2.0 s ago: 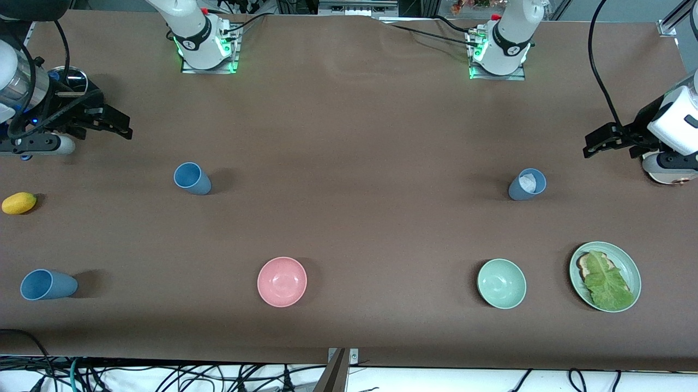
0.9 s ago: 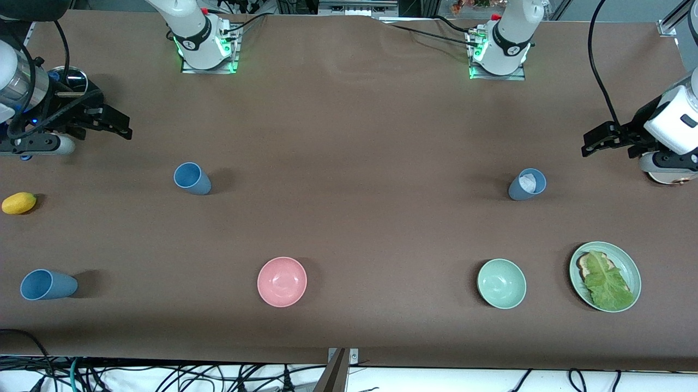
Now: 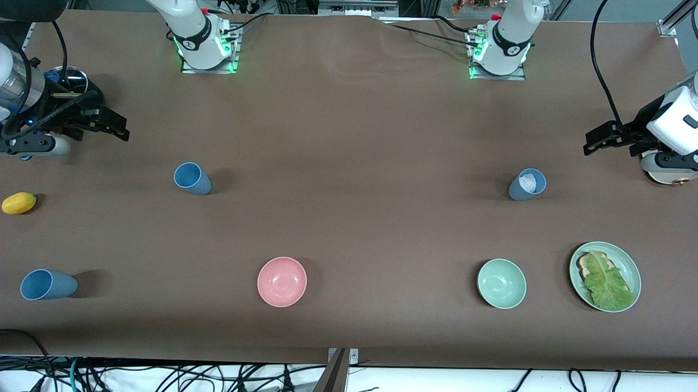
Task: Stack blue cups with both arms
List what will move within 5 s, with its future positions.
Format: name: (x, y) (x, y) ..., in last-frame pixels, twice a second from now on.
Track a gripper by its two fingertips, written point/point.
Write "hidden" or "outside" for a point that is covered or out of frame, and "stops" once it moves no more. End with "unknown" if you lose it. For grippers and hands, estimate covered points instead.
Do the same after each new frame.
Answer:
blue cup: (192, 179) (192, 179) (192, 179) (192, 179) (192, 179) (192, 179) (192, 179) (192, 179) (190, 177) (171, 179) (161, 182)
blue cup with white contents: (527, 184) (527, 184) (527, 184) (527, 184) (527, 184) (527, 184) (527, 184) (518, 187) (453, 186) (388, 176) (381, 177)
robot's left gripper: (586, 151)/(628, 152) (584, 152)/(626, 153) (565, 157)/(604, 160) (539, 189)/(572, 193) (543, 181)/(572, 188) (539, 177)/(564, 183) (538, 180)/(553, 183) (532, 183)/(533, 183) (465, 182)/(465, 182) (398, 170)/(399, 170) (387, 175)/(396, 173)
robot's right gripper: (83, 137)/(126, 137) (90, 145)/(130, 146) (112, 158)/(148, 159) (135, 165)/(167, 165) (142, 160)/(172, 160) (147, 169)/(176, 169) (153, 172)/(180, 172) (168, 171)/(185, 172) (175, 173)/(176, 173) (153, 176)/(154, 176) (142, 179)/(143, 179)

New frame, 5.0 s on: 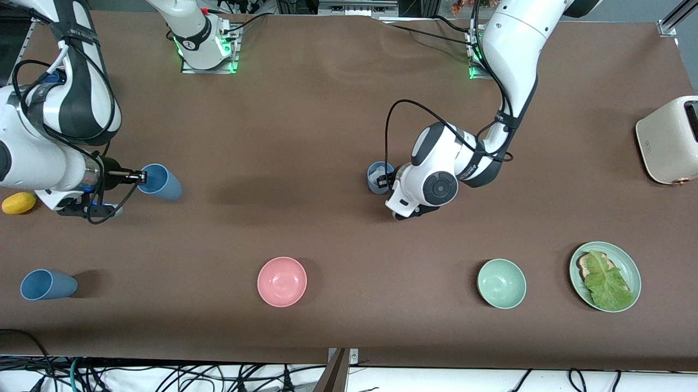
blue cup: (159, 182) (187, 183) (252, 177) (329, 168) (375, 167) (384, 168) stops
robot's left gripper: (387, 175)/(395, 173) (408, 180)/(437, 172) (497, 198)/(530, 194) (532, 195)/(568, 191) (538, 176)/(570, 175) (534, 159)/(572, 159) (560, 155)/(602, 153) (566, 148)/(609, 146) (561, 152)/(602, 152) stops
robot's right gripper: (142, 179)/(143, 179) (155, 181)/(157, 181) (229, 175)/(231, 175) (324, 157)/(325, 157) (363, 154)/(365, 155) (374, 154)/(375, 154) (373, 157)/(374, 157) (370, 156)/(376, 160) (339, 148)/(365, 162) (234, 156)/(269, 167) (148, 150)/(187, 161)

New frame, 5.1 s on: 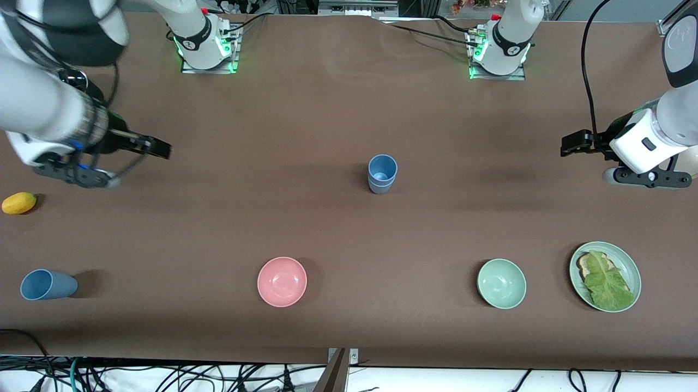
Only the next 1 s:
robot's right gripper: (126, 144)/(165, 153) (99, 109)/(140, 116) (88, 111)/(128, 118)

